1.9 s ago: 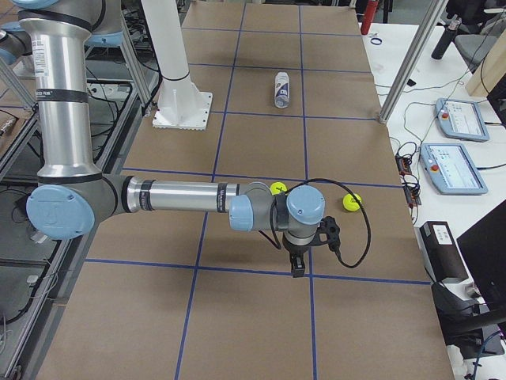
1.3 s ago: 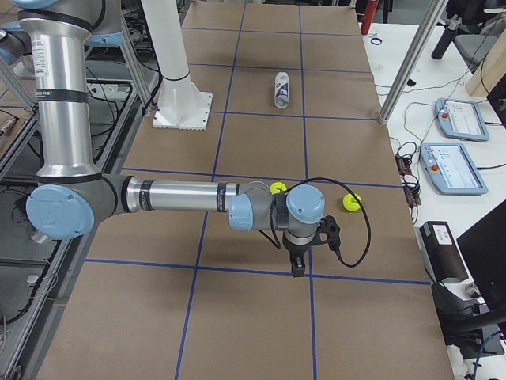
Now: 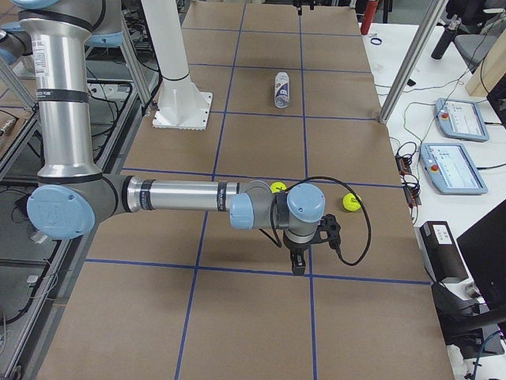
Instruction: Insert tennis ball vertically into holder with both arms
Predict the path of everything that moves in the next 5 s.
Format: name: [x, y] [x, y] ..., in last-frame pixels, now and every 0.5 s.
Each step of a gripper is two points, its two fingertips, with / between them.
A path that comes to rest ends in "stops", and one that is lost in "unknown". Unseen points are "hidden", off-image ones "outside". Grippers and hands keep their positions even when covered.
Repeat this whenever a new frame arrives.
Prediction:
robot's left gripper: [309, 11]/[297, 16] [295, 52]/[279, 55] [290, 74]/[273, 76] [289, 85]/[271, 88] [289, 90]/[272, 93] [289, 93]/[272, 96] [288, 97]/[271, 99] [288, 99]/[271, 101] [288, 103]/[271, 106] stops

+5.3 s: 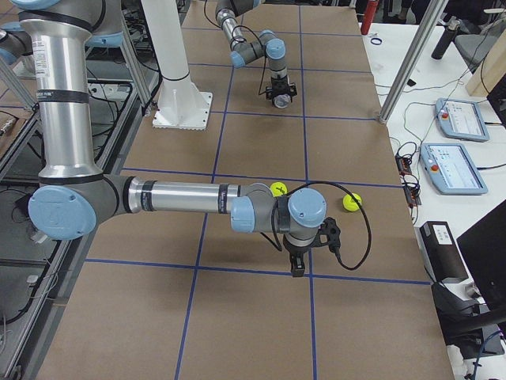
clear tennis ball can: [282, 89] [283, 89] [283, 89] [285, 85] [287, 80] [293, 73] [301, 69] [305, 71] [305, 78] [303, 82] [298, 82]
robot's left gripper: [289, 103]/[272, 105] [289, 103]/[273, 105] [289, 102]/[275, 105] [290, 100]/[276, 103] [295, 85]/[280, 90] [304, 68]/[290, 76] [313, 48]/[301, 55] [318, 50]/[308, 56] [317, 60]/[308, 66] [312, 62]/[304, 68] [305, 64]/[295, 69]
robot's right gripper: [291, 242]/[295, 270] [291, 242]/[294, 270] [291, 241]/[295, 270] [291, 241]/[295, 269] [291, 240]/[295, 268] [292, 239]/[296, 267] [293, 237]/[298, 265] [294, 232]/[299, 260] stops

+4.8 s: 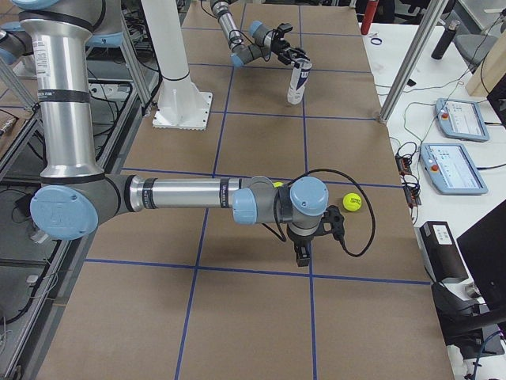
clear tennis ball can: [299, 82] [296, 83] [293, 85] [291, 86] stops
robot's left gripper: [307, 63]/[298, 68] [302, 66]/[292, 71] [301, 67]/[291, 72] [299, 70]/[289, 75] [299, 70]/[289, 75] [299, 67]/[287, 73] [300, 58]/[287, 64] [306, 45]/[293, 51] [315, 38]/[305, 45] [311, 37]/[304, 42] [303, 40]/[297, 44]
robot's right gripper: [295, 232]/[300, 259] [295, 232]/[300, 260] [295, 233]/[299, 260] [295, 233]/[299, 260] [295, 233]/[299, 261] [295, 233]/[299, 261] [296, 231]/[301, 259] [305, 224]/[313, 250] [301, 224]/[307, 251] [303, 195]/[305, 219] [298, 189]/[299, 210]

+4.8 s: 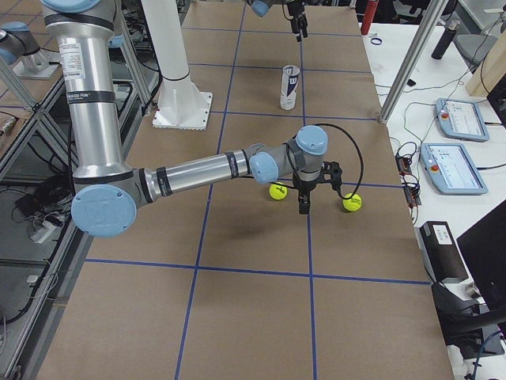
yellow tennis ball: [278, 191] [278, 191] [278, 191] [278, 191] [278, 191] [278, 191] [282, 185] [289, 174] [295, 159] [300, 143] [304, 127]
robot's left gripper: [304, 39]/[298, 43] [305, 40]/[295, 44] [308, 47]/[297, 53] [308, 50]/[297, 56] [308, 50]/[297, 57] [308, 50]/[297, 57] [308, 52]/[296, 58] [300, 65]/[288, 72] [289, 76]/[277, 81] [281, 83]/[269, 88] [281, 88]/[269, 93]
robot's right gripper: [301, 189]/[302, 212] [293, 185]/[293, 206] [288, 180]/[286, 199] [283, 174]/[282, 192] [280, 179]/[280, 197] [279, 184]/[279, 201] [280, 181]/[281, 194] [290, 168]/[290, 182] [299, 151]/[299, 165] [305, 129]/[304, 143] [306, 121]/[305, 135]

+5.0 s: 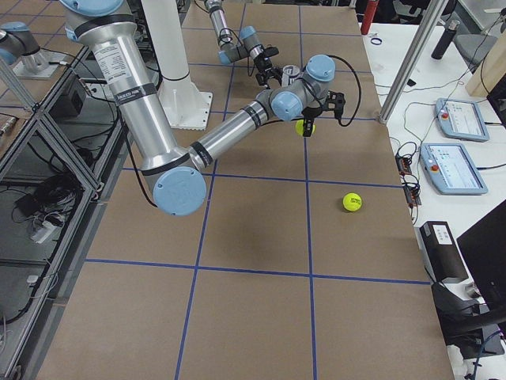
yellow tennis ball: [304, 127] [304, 127] [304, 127] [304, 127] [305, 126] [305, 123] [303, 107] [301, 90] [298, 78] [294, 67] [291, 57]
robot's left gripper: [281, 88]/[269, 93] [286, 88]/[274, 94] [289, 87]/[277, 93] [290, 91]/[279, 98] [293, 90]/[282, 97] stops
robot's right gripper: [306, 121]/[305, 135] [306, 120]/[305, 135] [306, 121]/[305, 135] [306, 121]/[305, 135] [306, 121]/[305, 135] [307, 118]/[306, 132] [307, 108]/[306, 122] [304, 90]/[303, 104] [299, 63]/[297, 77] [288, 52]/[286, 65] [293, 52]/[291, 64]

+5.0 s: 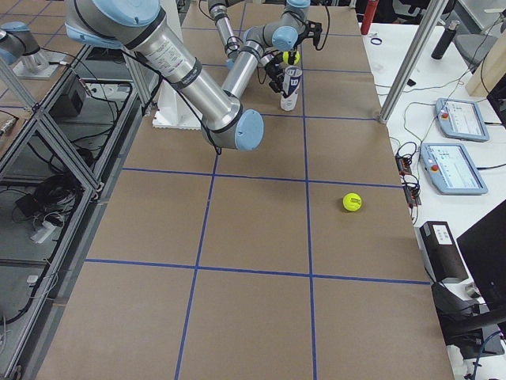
yellow tennis ball: [291, 57] [293, 59] [296, 61] [297, 62] [296, 64] [294, 77] [292, 89] stops
robot's right gripper: [293, 52]/[291, 64] [301, 54]/[299, 66] [299, 56]/[298, 68] [299, 58]/[297, 70] [299, 59]/[297, 71] [299, 55]/[296, 72] [302, 62]/[300, 78] [320, 94]/[322, 110] [337, 136]/[345, 151] [352, 174]/[363, 190] [353, 188]/[364, 204]

